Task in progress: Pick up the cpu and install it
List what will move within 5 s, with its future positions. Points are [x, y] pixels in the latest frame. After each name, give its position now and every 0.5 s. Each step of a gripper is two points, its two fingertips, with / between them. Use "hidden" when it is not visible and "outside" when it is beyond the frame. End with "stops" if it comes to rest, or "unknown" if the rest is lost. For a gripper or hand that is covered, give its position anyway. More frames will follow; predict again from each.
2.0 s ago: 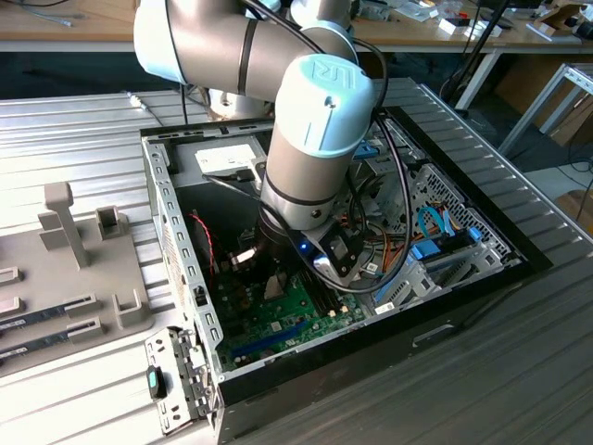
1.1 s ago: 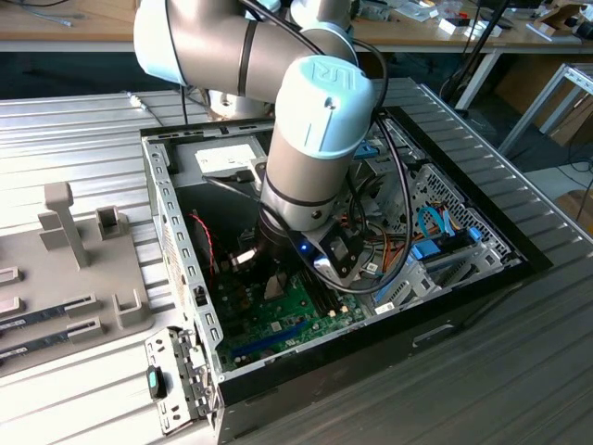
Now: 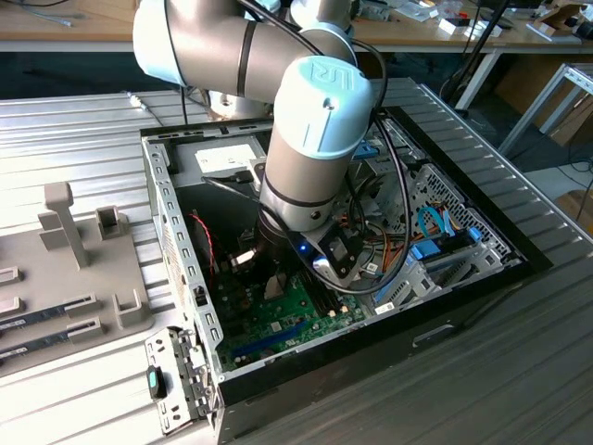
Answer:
gripper: [279, 285]/[259, 291] [279, 285]/[260, 291] [282, 284]/[257, 292] [284, 282]/[256, 291] [284, 280]/[257, 288] [285, 278]/[257, 286] [282, 277]/[265, 281] [284, 276]/[282, 277] [295, 273]/[295, 273] [303, 267]/[303, 267] [305, 266]/[305, 266]

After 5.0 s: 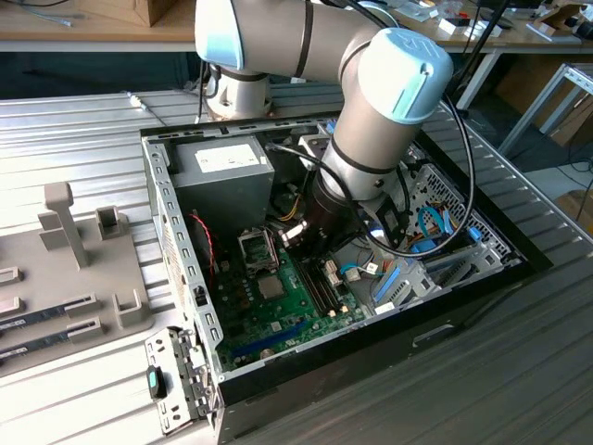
gripper: [305, 266]/[305, 266] [306, 266]/[305, 266] [303, 256]/[302, 256] [297, 245]/[296, 245] [289, 230]/[289, 230] [286, 227]/[285, 227] [282, 225]/[282, 225] [279, 223]/[279, 223] [276, 225]/[276, 226] [274, 228]/[274, 228] [271, 230]/[271, 231]

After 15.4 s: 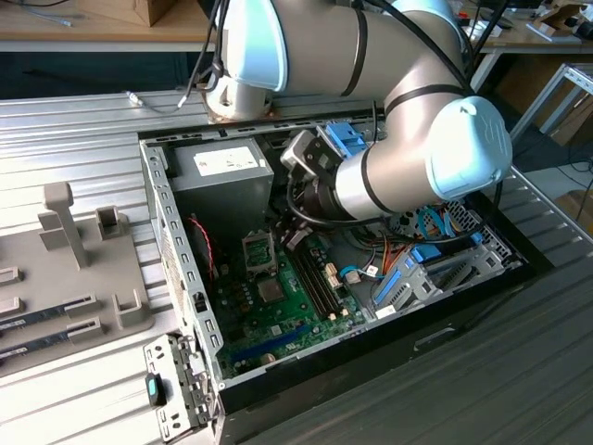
metal CPU socket retention frame: [259, 253] [259, 254] [260, 254] [260, 255] [260, 256] [261, 257] [262, 260] [264, 267] [266, 276] [268, 285] [270, 290]
gripper: [274, 225]/[274, 225] [276, 228]/[275, 228] [276, 227]/[276, 228] [277, 227]/[277, 228] [278, 228]/[278, 228] [280, 230]/[280, 231] [283, 233]/[282, 233] [284, 236]/[284, 237] [287, 241]/[287, 241] [289, 246]/[289, 246] [291, 250]/[291, 250]

